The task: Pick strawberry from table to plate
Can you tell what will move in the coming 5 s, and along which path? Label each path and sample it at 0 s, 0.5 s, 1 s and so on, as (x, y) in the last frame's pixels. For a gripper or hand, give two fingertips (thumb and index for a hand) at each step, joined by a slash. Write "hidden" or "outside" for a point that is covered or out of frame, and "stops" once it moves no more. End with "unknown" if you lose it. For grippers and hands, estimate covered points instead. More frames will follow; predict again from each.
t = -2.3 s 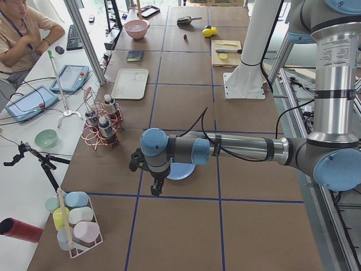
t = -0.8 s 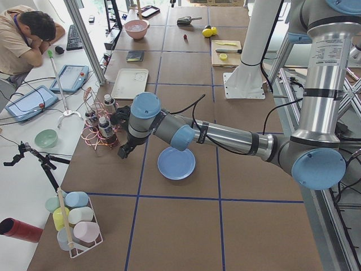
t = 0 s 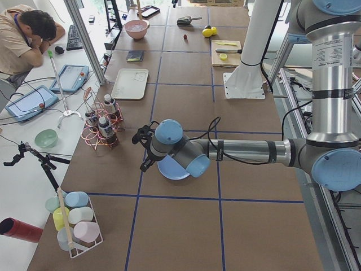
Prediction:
blue plate: (177, 163) (176, 163) (176, 163) (175, 155) (174, 142) (173, 128) (176, 113) (179, 98) (183, 82) stops
robot's left gripper: (144, 167)/(156, 154) (161, 182)/(165, 172) (169, 183)/(172, 174) (172, 183)/(175, 175) (172, 174)/(173, 174) (168, 140)/(168, 139) (169, 102)/(170, 101) (179, 90)/(179, 90) (182, 92)/(182, 92) (183, 93)/(183, 89) (171, 96)/(175, 85)
robot's right gripper: (174, 9)/(173, 6) (177, 10)/(176, 6) (178, 11)/(178, 7) (179, 11)/(178, 7) (179, 11)/(178, 7) (180, 11)/(179, 7) (181, 11)/(180, 7) (181, 11)/(180, 8) (181, 11)/(180, 8) (181, 11)/(180, 8) (179, 11)/(177, 7)

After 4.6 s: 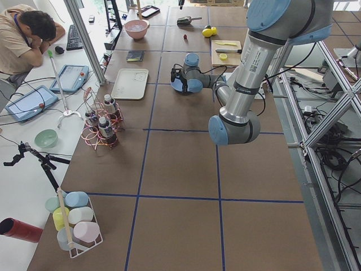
robot's left gripper: (183, 94)/(183, 88) (164, 98)/(169, 88) (122, 129)/(135, 120) (129, 184)/(140, 167) (153, 196)/(161, 177) (153, 195)/(161, 175) (153, 194)/(160, 174) (153, 194)/(160, 174) stops
robot's right gripper: (181, 11)/(180, 8) (178, 11)/(176, 7) (176, 17)/(173, 14) (178, 24)/(176, 20) (183, 32)/(181, 26) (187, 38)/(184, 32) (188, 39)/(185, 33) (186, 39)/(184, 34) stops

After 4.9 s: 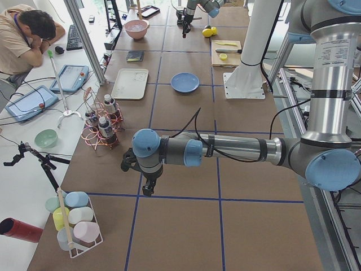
red strawberry: (184, 36) (185, 50) (185, 65) (185, 74) (184, 77) (183, 81) stops
hand on the left: (35, 37)/(39, 36) (33, 32)/(38, 29) (31, 28)/(36, 23) stops
robot's right gripper: (184, 38)/(183, 36) (178, 46)/(177, 44) (182, 63)/(182, 61) (185, 80)/(185, 77) (184, 82)/(184, 80) (182, 82)/(182, 79) (183, 83)/(183, 78) (174, 71)/(174, 63) (164, 35)/(162, 29) (169, 13)/(168, 7) (182, 10)/(182, 4)

